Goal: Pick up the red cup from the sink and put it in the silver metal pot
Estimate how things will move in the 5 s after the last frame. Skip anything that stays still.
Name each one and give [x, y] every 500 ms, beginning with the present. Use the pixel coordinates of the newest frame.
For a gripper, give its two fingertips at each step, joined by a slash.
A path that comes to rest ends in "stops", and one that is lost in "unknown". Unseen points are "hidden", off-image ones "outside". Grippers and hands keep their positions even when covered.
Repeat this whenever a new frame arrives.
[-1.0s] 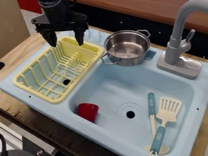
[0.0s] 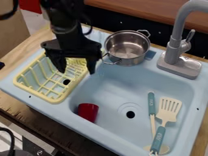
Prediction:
red cup: [88, 113] [88, 113] [88, 113] [88, 113] [90, 113] [91, 113] [91, 105] [99, 72] [110, 35] [115, 31] [119, 38]
black robot gripper: [62, 73]/[92, 74] [74, 88]/[104, 93] [74, 101]/[104, 106] [75, 108]/[105, 113] [76, 113]/[105, 119] [78, 115]/[104, 121] [79, 105]/[105, 110] [86, 74]/[114, 75] [97, 41]/[124, 36] [104, 37]/[129, 32] [108, 43]/[133, 37]

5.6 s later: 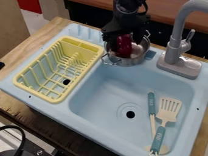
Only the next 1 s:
black robot gripper: [114, 51]/[138, 44] [111, 46]/[136, 39] [108, 39]/[135, 33]

